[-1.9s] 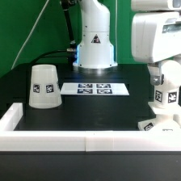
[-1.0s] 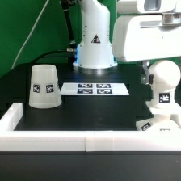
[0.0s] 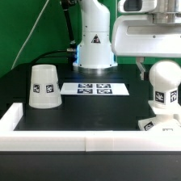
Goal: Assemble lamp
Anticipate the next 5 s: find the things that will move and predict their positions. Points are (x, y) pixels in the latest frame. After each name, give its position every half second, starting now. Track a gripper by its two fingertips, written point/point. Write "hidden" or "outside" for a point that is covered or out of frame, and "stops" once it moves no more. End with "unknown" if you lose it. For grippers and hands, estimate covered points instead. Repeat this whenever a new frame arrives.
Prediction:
gripper: (150, 79)/outside (152, 78)/(179, 82) (161, 77)/(177, 84) (168, 77)/(174, 85) (169, 76)/(175, 86) (160, 77)/outside (152, 79)/outside (148, 80)/outside (151, 82)/outside (159, 84)/(179, 77) (162, 86)/(171, 77)

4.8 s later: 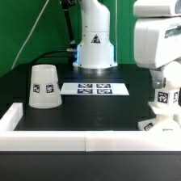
white lamp bulb: (168, 84) (168, 84) (168, 83) (168, 83) (167, 82) (164, 82) stops
white lamp base: (164, 121) (164, 121) (164, 121) (164, 120) (164, 119) (160, 119) (160, 120) stops
gripper: (161, 85)/(175, 77) (162, 85)/(170, 78) (158, 84)/(176, 78) (154, 82)/(179, 79) (151, 80)/outside (149, 80)/(179, 81) (146, 79)/(179, 83) (144, 67)/(179, 67) (115, 60)/(147, 59) (112, 60)/(144, 59) (68, 61)/(96, 60)

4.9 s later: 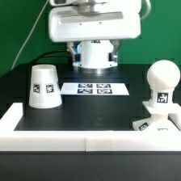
white lamp shade: (45, 87) (45, 87) (45, 87) (45, 87) (45, 87) (45, 87) (45, 87) (44, 86) (64, 78) (87, 63) (95, 55)
gripper: (78, 61)/(107, 60) (52, 61)/(80, 60) (52, 61)/(79, 60) (50, 60)/(74, 59) (45, 65)/(71, 64) (43, 72)/(68, 73) (50, 73)/(61, 73) (55, 73)/(56, 73) (71, 67)/(72, 67) (101, 49)/(103, 49) (105, 36)/(107, 36)

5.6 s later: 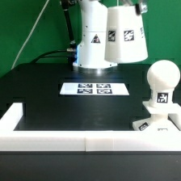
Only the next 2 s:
white lamp bulb: (163, 83) (162, 83) (160, 82) (158, 82) hidden
white lamp base: (159, 121) (159, 121) (157, 121) (154, 120) (153, 120)
white lamp shade: (126, 35) (145, 42) (157, 55) (157, 76) (157, 88)
gripper: (139, 12)/(141, 12) (169, 6)/(171, 5) (172, 32)/(175, 32) (171, 54)/(173, 54) (157, 54)/(176, 53)

